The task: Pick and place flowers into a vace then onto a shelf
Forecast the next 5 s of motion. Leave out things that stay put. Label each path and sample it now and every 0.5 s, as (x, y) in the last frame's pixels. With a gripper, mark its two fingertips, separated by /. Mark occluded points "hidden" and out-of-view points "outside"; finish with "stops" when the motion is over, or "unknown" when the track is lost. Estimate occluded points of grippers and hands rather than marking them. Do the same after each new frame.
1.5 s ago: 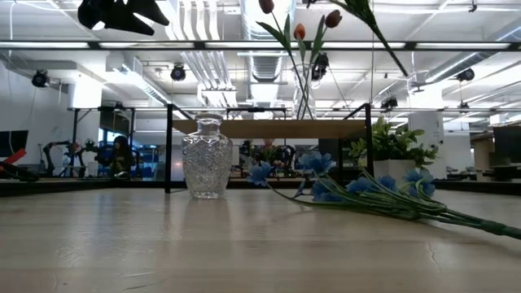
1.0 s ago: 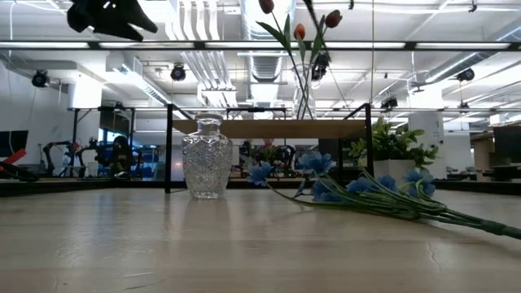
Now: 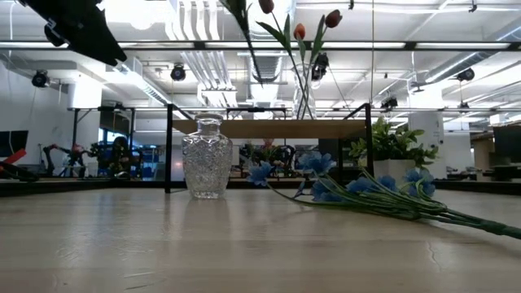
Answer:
purple flower bunch: (239, 10) (233, 14) (226, 18) (221, 22) (220, 22) (211, 26) (201, 29) (199, 33) (201, 34) (201, 36) (196, 46)
robot's left gripper: (115, 62)/(123, 58) (112, 65)/(120, 61) (105, 81)/(113, 78) stops

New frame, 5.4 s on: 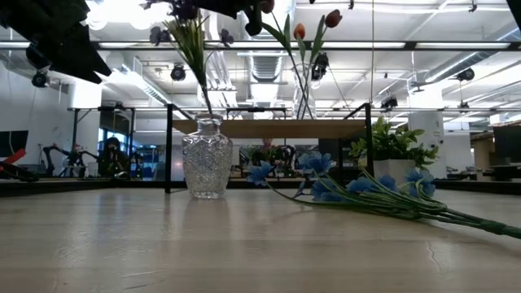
purple flower bunch: (195, 54) (207, 70) (214, 81) (217, 84) (219, 87) stops
robot's left gripper: (101, 82)/(110, 78) (101, 82)/(110, 78) (103, 81)/(112, 76) (105, 80)/(114, 74) (105, 80)/(114, 74) (105, 81)/(113, 74) (123, 74)/(133, 62) (129, 89)/(133, 84) (129, 83)/(128, 79) stops
robot's right gripper: (194, 2)/(194, 2) (207, 12)/(207, 12) (232, 30)/(232, 30) (231, 32)/(233, 34) (257, 43)/(264, 53) (308, 32)/(314, 46) (376, 51)/(383, 65) (357, 78)/(374, 94) (375, 118)/(395, 128) (357, 148)/(374, 155) (325, 162)/(341, 167)

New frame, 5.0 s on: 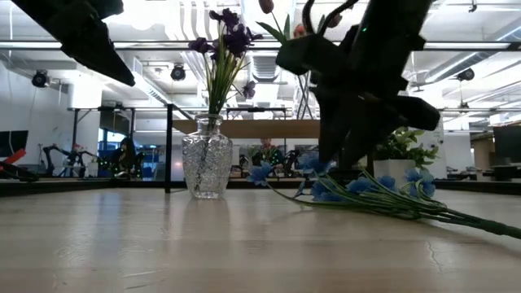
blue flower bunch: (379, 196) (379, 196) (379, 196) (380, 196) (385, 197) (386, 197) (386, 197) (388, 196) (390, 187) (381, 160) (370, 110)
robot's right gripper: (325, 162)/(341, 167) (321, 167)/(335, 171) (322, 173)/(336, 176) (321, 175)/(334, 179) (364, 171)/(379, 174) (355, 173)/(371, 174) (360, 195)/(375, 195) (362, 202)/(367, 201) (354, 184)/(354, 184) (339, 150)/(339, 150) (335, 80)/(335, 80)

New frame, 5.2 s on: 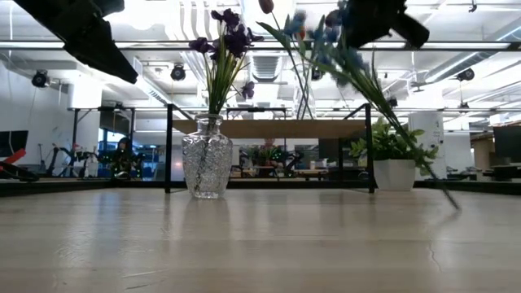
blue flower bunch: (366, 89) (339, 41) (303, 19) (264, 10) (229, 4) (212, 9) (221, 13) (221, 19) (222, 29) (222, 42) (222, 53)
robot's left gripper: (134, 79)/(135, 75) (139, 74)/(141, 69) (141, 72)/(143, 66) (143, 70)/(146, 63) stops
robot's right gripper: (338, 56)/(338, 56) outside outside outside outside outside outside outside outside outside outside

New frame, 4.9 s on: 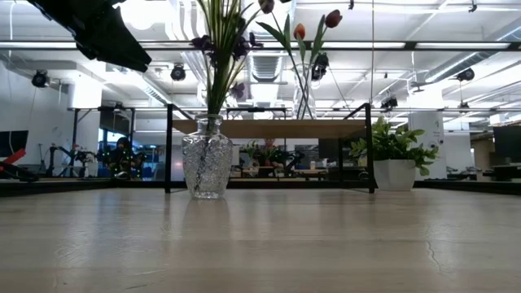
blue flower bunch: (222, 51) (220, 62) (216, 75) (218, 80) (218, 80) (218, 80) (219, 80) (219, 80) (220, 80) stops
robot's left gripper: (144, 68)/(148, 61) (144, 68)/(148, 60) (144, 68)/(148, 61) (144, 68)/(148, 61) (144, 72)/(147, 66) (160, 87)/(164, 76) (172, 82)/(184, 68) (177, 97)/(192, 87) (188, 112)/(204, 108) (188, 119)/(204, 118) (193, 124)/(211, 123)

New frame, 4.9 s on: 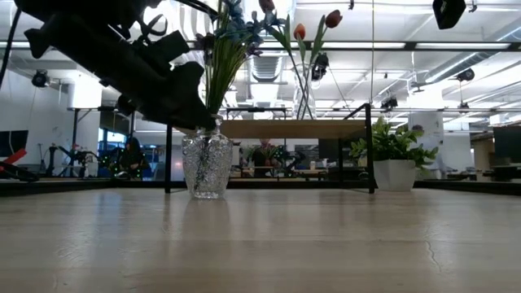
purple flower bunch: (220, 88) (220, 88) (223, 88) (227, 89) (225, 89) (225, 88) (226, 87) (231, 75) (237, 61) (240, 50) (237, 41)
blue flower bunch: (224, 81) (224, 81) (227, 81) (233, 82) (231, 82) (231, 81) (232, 80) (236, 68) (242, 53) (244, 42) (241, 32)
textured glass vase: (208, 158) (208, 158) (209, 158) (211, 158) (210, 158) (210, 157) (211, 156) (215, 144) (221, 129) (225, 117) (226, 107)
robot's left gripper: (193, 125)/(211, 124) (193, 121)/(212, 120) (199, 123)/(218, 121) (208, 129)/(226, 128) (206, 127)/(225, 127) (209, 127)/(222, 127) (208, 127)/(223, 126) (212, 122)/(226, 120) (218, 101)/(232, 99) (224, 91)/(238, 88) (223, 77)/(238, 72)

